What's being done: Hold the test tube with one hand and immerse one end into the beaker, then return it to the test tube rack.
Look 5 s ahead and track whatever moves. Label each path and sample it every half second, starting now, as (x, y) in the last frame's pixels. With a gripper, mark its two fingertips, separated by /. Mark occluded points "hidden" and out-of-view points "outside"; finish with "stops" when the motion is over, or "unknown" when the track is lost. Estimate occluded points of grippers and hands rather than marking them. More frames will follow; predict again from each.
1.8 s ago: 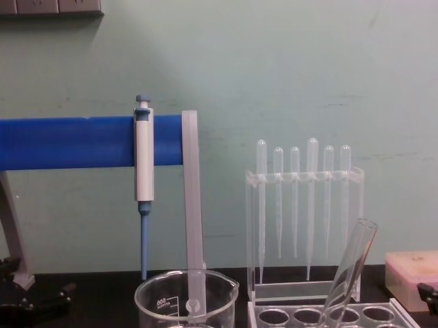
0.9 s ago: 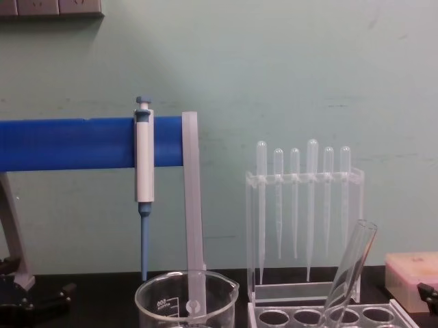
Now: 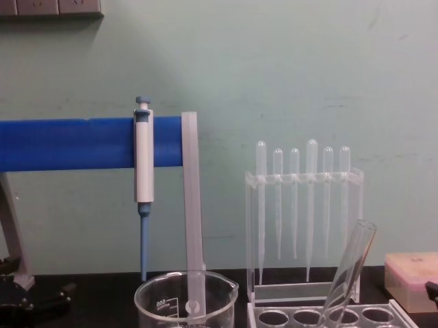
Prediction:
glass test tube: (342, 291) (342, 291) (342, 291) (342, 291) (342, 291) (341, 291) (340, 289) (336, 276) (317, 255) (314, 228) (316, 212)
right gripper: (428, 289)/(437, 265) (414, 292)/(437, 265) (373, 294)/(417, 266) (329, 276)/(381, 254) (318, 262)/(366, 249) (327, 256)/(363, 249) (341, 244)/(359, 240) (334, 225)/(352, 220) (305, 194)/(322, 188) (297, 159)/(314, 155) (301, 141)/(317, 138)

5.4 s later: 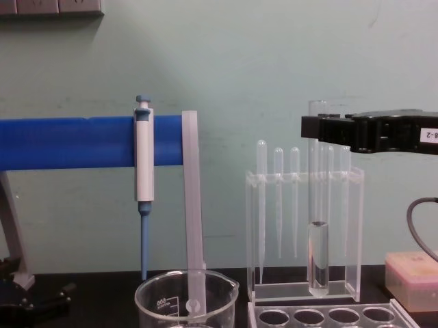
glass test tube: (318, 199) (319, 199) (319, 199) (319, 199) (316, 198) (281, 197) (239, 197) (196, 197) (180, 229) (182, 254) (184, 262)
right gripper: (304, 127)/(320, 124) (305, 127)/(321, 124) (305, 127)/(321, 124) (305, 127)/(321, 124) (302, 125)/(318, 123) (266, 125)/(283, 122) (222, 125)/(240, 122) (178, 125)/(196, 122) (162, 163)/(180, 158) (165, 192)/(182, 187) (167, 201)/(184, 196)

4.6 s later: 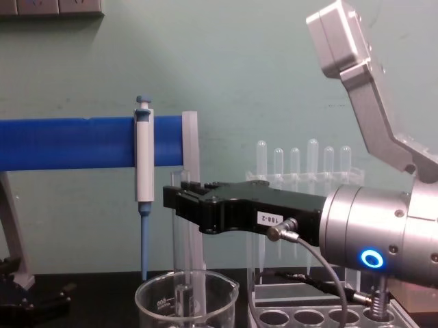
glass test tube: (183, 258) (184, 262) (185, 266) (187, 271) stops
right gripper: (166, 197)/(183, 191) (167, 202)/(184, 197) (168, 207)/(185, 202) (170, 212)/(187, 207) stops

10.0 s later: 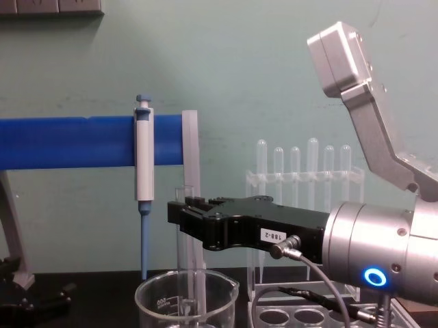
glass test tube: (187, 271) (187, 271) (187, 271) (187, 271) (187, 271) (185, 263) (181, 251) (184, 221) (190, 187) (215, 162) (267, 169)
right gripper: (170, 212)/(187, 207) (170, 212)/(187, 207) (170, 212)/(187, 207) (170, 212)/(187, 207) (170, 212)/(187, 207) (167, 203)/(185, 198) (163, 188)/(181, 183) (166, 153)/(184, 150) (171, 114)/(190, 112) (198, 86)/(216, 86) (250, 93)/(268, 92)

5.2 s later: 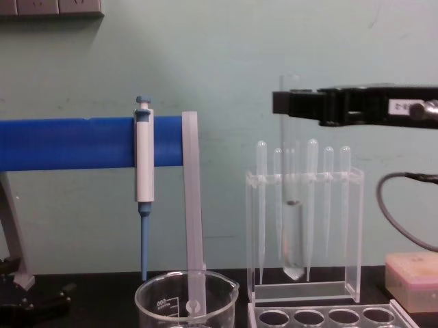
glass test tube: (292, 178) (314, 210) (312, 233) (312, 248) (312, 260) (313, 272) (312, 282) (309, 285) (312, 285) stops
right gripper: (275, 102)/(292, 100) (298, 137)/(315, 134) (296, 163)/(313, 159) (295, 183)/(312, 179) (296, 200)/(313, 196) (297, 216)/(313, 211) (296, 229)/(313, 224) (291, 233)/(314, 226) (287, 217)/(331, 205) (346, 189)/(402, 176) outside

